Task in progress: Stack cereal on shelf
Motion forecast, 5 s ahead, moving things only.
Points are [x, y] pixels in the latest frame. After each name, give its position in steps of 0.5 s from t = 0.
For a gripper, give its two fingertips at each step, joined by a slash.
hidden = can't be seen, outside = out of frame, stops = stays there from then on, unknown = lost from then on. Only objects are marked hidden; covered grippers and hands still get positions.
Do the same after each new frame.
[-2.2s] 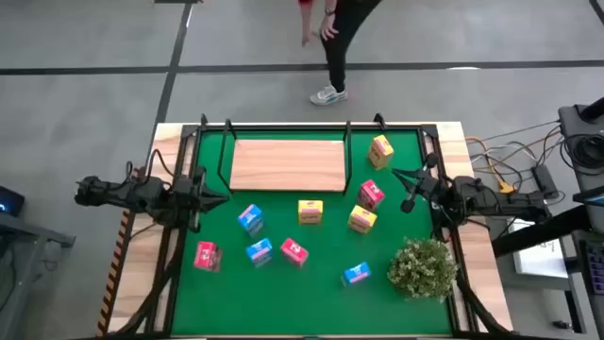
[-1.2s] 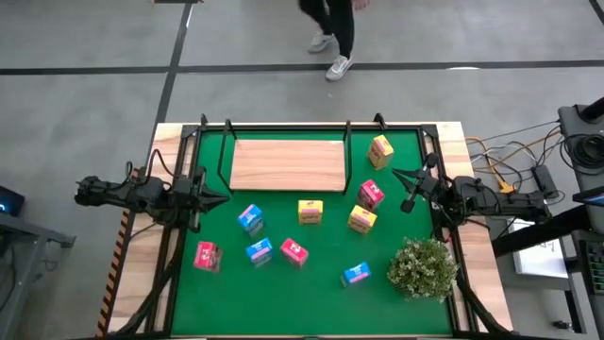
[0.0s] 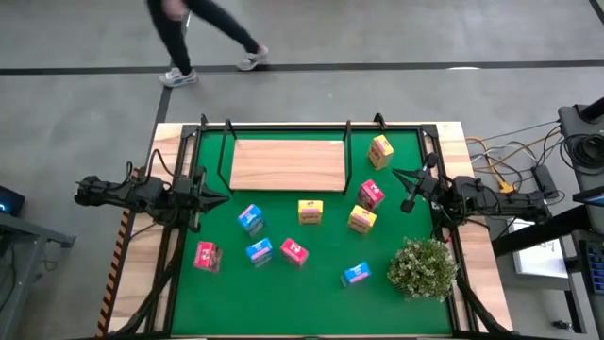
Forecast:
robot's left gripper: [230, 198]/[230, 198] [230, 198]/[230, 198] [230, 198]/[230, 198] [230, 198]/[230, 198] [230, 199]/[230, 199] [230, 198]/[230, 198] [230, 198]/[230, 198] [230, 198]/[230, 198] [218, 186]/[218, 186] [215, 190]/[215, 190] [229, 195]/[229, 195]
robot's right gripper: [386, 173]/[386, 173] [386, 173]/[386, 173] [386, 173]/[386, 173] [386, 173]/[386, 173] [386, 173]/[386, 173] [386, 173]/[386, 173] [386, 173]/[386, 173] [390, 168]/[390, 167] [381, 159]/[381, 159] [361, 147]/[361, 146] [337, 163]/[337, 163]

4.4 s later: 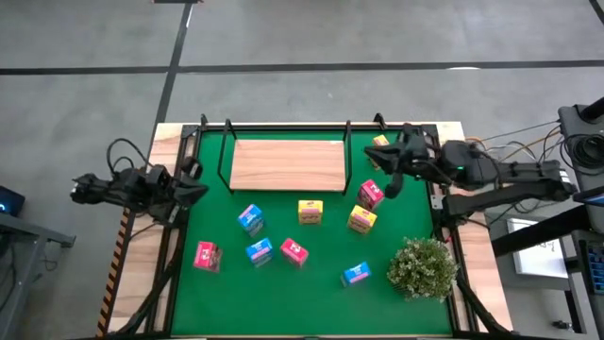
yellow cereal box: [311, 212] [311, 212] [311, 212] [311, 212] [311, 212] [311, 212] [311, 212] [311, 212] [311, 211] [309, 202] [303, 165]
robot's left gripper: [210, 189]/[210, 189] [228, 195]/[228, 195] [236, 201]/[236, 201] [246, 206]/[246, 206] stops
robot's right gripper: [362, 149]/[362, 149] [342, 158]/[342, 157] [326, 176]/[326, 176] [306, 188]/[306, 187] [293, 195]/[293, 195] [289, 195]/[289, 193] [310, 211]/[311, 195] [310, 218]/[310, 201] [310, 215]/[310, 205] [310, 209]/[310, 202] [306, 151]/[307, 144]

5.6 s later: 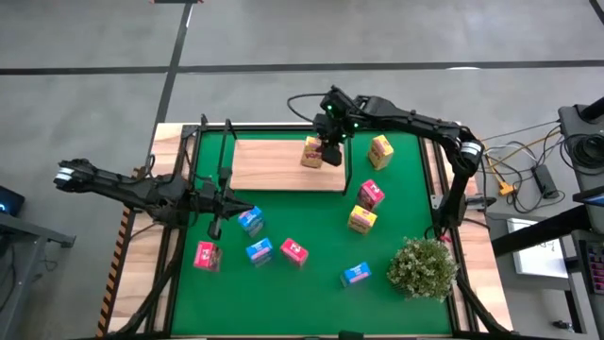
robot's left gripper: [255, 207]/[255, 207] [257, 208]/[257, 208] [256, 206]/[256, 206] [259, 201]/[259, 201] [260, 202]/[260, 202] [264, 204]/[264, 204] [264, 205]/[264, 205] [258, 198]/[258, 198] [265, 200]/[265, 200] [265, 200]/[265, 200] [259, 195]/[259, 195]
robot's right gripper: [316, 150]/[316, 142] [314, 153]/[315, 145] [313, 154]/[314, 142] [314, 169]/[314, 157] [318, 174]/[319, 173] [316, 165]/[317, 165] [306, 176]/[306, 175] [308, 182]/[308, 182] [304, 212]/[304, 212] [307, 204]/[307, 204] [315, 154]/[315, 154]

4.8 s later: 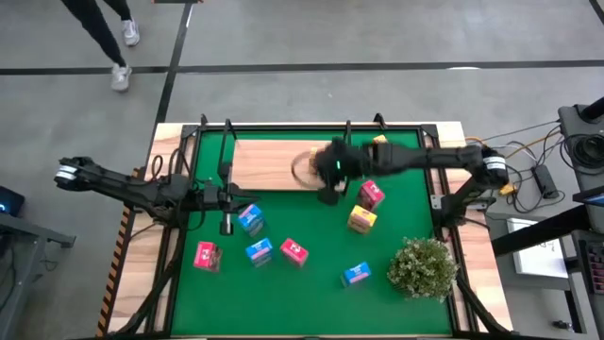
yellow cereal box: [320, 161] [320, 161] [320, 161] [320, 161] [320, 155] [319, 147] [319, 138] stops
robot's right gripper: [314, 174]/[314, 174] [320, 140]/[320, 138] [316, 159]/[317, 144] [317, 157]/[319, 140] [319, 161]/[321, 147] [318, 156]/[319, 146] [317, 134]/[318, 125] stops

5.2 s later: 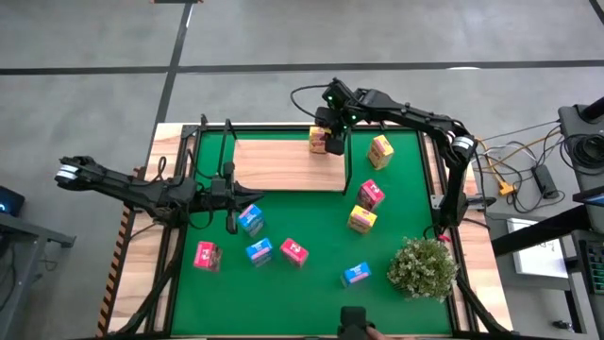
robot's left gripper: [264, 194]/[264, 194] [264, 194]/[264, 194] [264, 194]/[264, 194] [264, 197]/[264, 197] [254, 217]/[254, 217] [249, 226]/[251, 228] [244, 210]/[254, 221] stops
robot's right gripper: [320, 138]/[321, 129] [320, 141]/[321, 128] [319, 138]/[321, 125] [313, 179]/[312, 166] [306, 184]/[306, 169] [312, 186]/[312, 172] [313, 192]/[313, 178] stops

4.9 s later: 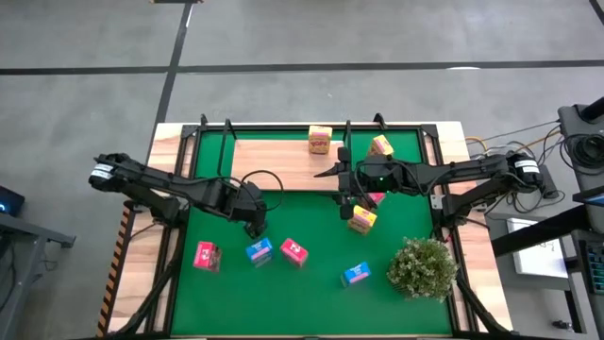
blue cereal box: hidden hidden hidden [264, 215] [267, 180] [254, 138] [250, 129] [249, 134] [251, 135] stops
robot's left gripper: [245, 206]/[256, 219] [246, 203]/[257, 216] [249, 207]/[256, 217] [257, 208]/[261, 216] [265, 173]/[265, 183] [253, 132]/[253, 141] [247, 123]/[247, 132] [247, 128]/[247, 137] [251, 133]/[251, 142] stops

